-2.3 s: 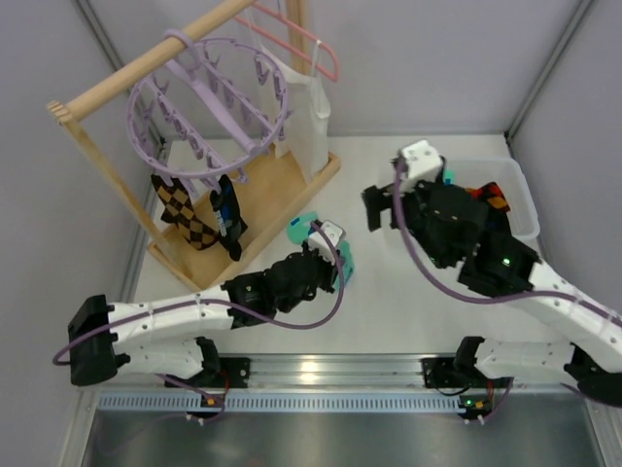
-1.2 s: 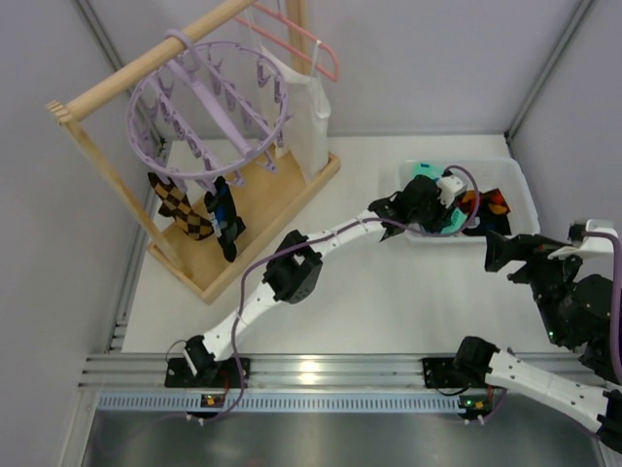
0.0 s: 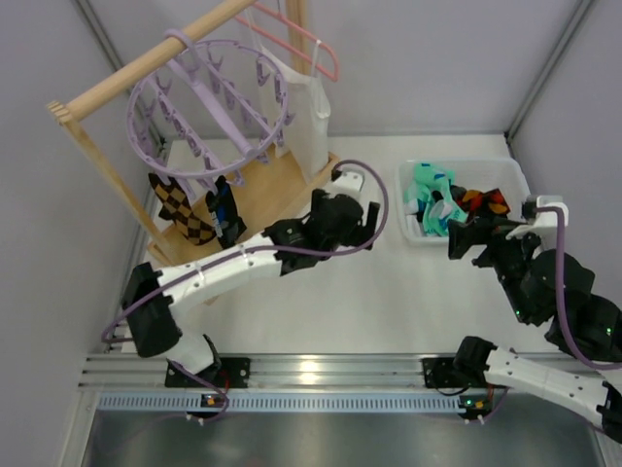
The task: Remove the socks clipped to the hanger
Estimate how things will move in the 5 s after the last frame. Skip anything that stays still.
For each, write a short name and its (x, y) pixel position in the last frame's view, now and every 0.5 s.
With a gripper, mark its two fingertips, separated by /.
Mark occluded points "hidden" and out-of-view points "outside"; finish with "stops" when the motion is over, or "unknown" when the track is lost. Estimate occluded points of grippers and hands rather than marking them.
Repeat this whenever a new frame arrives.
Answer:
black sock with blue markings: (225, 218) (225, 218) (225, 218) (225, 218) (226, 218) (233, 215) (263, 218) (275, 249) (275, 257) (276, 261) (278, 263)
brown argyle sock: (182, 211) (182, 211) (182, 211) (182, 211) (182, 211) (183, 209) (179, 215) (203, 223) (199, 226) stops
robot's left gripper: (334, 219)/(370, 228) (259, 262)/(296, 269) (217, 249)/(254, 253) (179, 224)/(221, 216) (170, 222)/(213, 214) (171, 222)/(214, 214) (198, 202)/(241, 192) (220, 197)/(262, 182) (228, 190)/(262, 176) (221, 183)/(249, 169) (231, 174)/(240, 170)
robot's right gripper: (451, 218)/(495, 216) (368, 218)/(405, 208) (288, 236)/(314, 218) (219, 259)/(243, 235) (216, 247)/(242, 230) (246, 238)/(247, 238) (272, 241)/(273, 240) (280, 267)/(280, 266) (277, 271)/(278, 271) stops

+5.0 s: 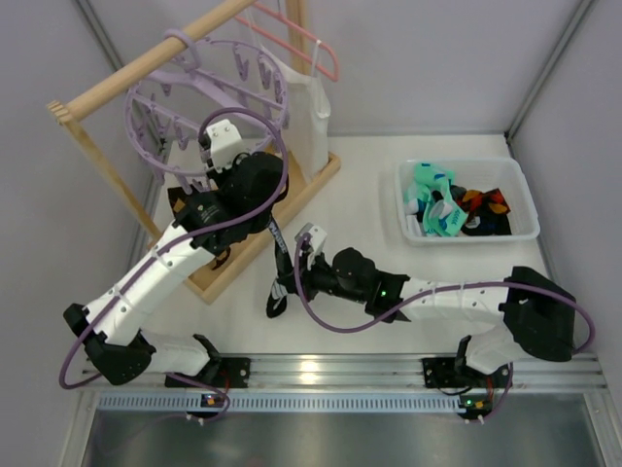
black sock with blue markings: (278, 264) (384, 227) (442, 198) (456, 209) (453, 202) stops
brown argyle sock: (199, 227) (218, 221) (215, 235) (208, 216) (206, 227) (208, 215) (202, 218) (201, 214) (211, 230) (245, 242) (271, 252)
purple round clip hanger: (207, 108) (222, 108) (201, 112) (213, 111) (211, 114) (212, 111) (213, 112) (211, 109) (229, 104) (207, 117) (211, 116)
robot's left gripper: (232, 174)/(240, 170) (245, 175)/(281, 164) (253, 195)/(292, 197) (225, 209)/(261, 214) (193, 223)/(233, 228) (176, 214)/(216, 217) (162, 224)/(202, 216) (156, 224)/(196, 213) (154, 225)/(194, 212) (182, 212)/(220, 210) (234, 203)/(264, 209)
robot's right gripper: (279, 277)/(279, 276) (376, 228)/(377, 228) (457, 169)/(458, 169) (467, 209)/(469, 210) (466, 160)/(497, 174) (317, 220)/(339, 199) (229, 237)/(243, 212) (198, 236)/(201, 211) (208, 241)/(208, 241) (245, 251)/(245, 250) (272, 276)/(271, 275)

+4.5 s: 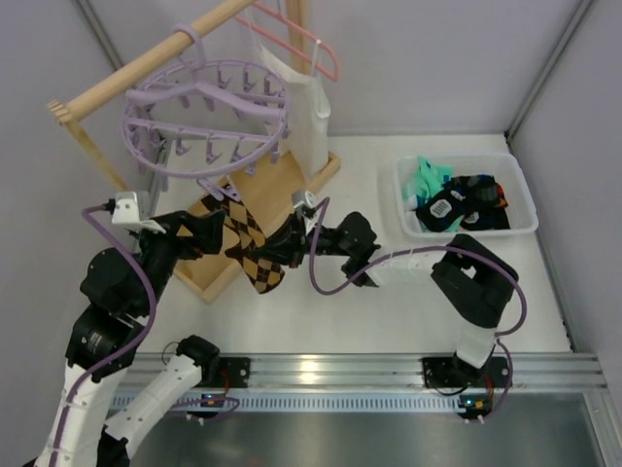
brown argyle sock: (247, 243) (271, 252) (272, 254) (272, 256) (271, 256) (268, 253) (269, 259) (327, 268) (430, 199) (475, 207) (477, 207)
purple round clip hanger: (206, 118) (211, 116) (211, 116) (210, 113) (217, 107) stops
robot's left gripper: (185, 211)/(223, 209) (236, 202)/(266, 208) (235, 187)/(266, 189) (239, 183)/(268, 181) (242, 179)/(266, 176) (237, 173)/(262, 169) (241, 165)/(248, 163) (225, 177)/(259, 171) (217, 218)/(250, 215) (222, 239)/(254, 244) (217, 244)/(250, 248)
robot's right gripper: (249, 253)/(249, 252) (272, 275)/(272, 275) (274, 274)/(274, 273) (274, 275)/(274, 274) (273, 275)/(273, 274) (270, 273)/(270, 273) (268, 276)/(268, 276) (308, 260)/(308, 259) (424, 176)/(424, 176) (468, 198)/(468, 198) (456, 184)/(471, 193)

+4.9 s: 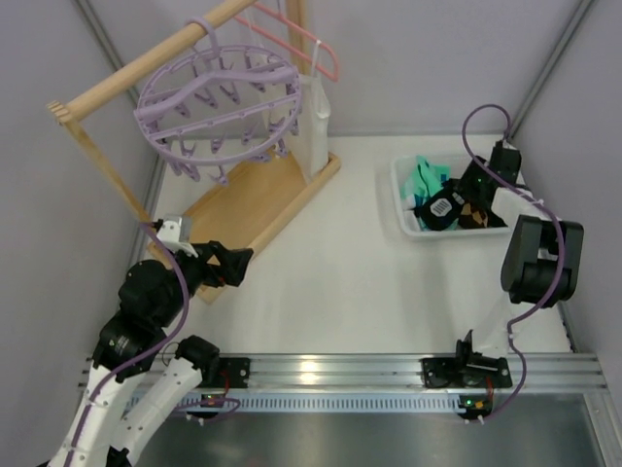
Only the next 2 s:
robot's left gripper: (219, 244)/(251, 249) (204, 240)/(239, 238) (195, 237)/(233, 235) (188, 243)/(224, 239) (180, 244)/(218, 239)
robot's right gripper: (456, 187)/(469, 194) (464, 158)/(494, 173) (456, 202)/(500, 203) (463, 235)/(508, 235) (461, 239)/(506, 239)

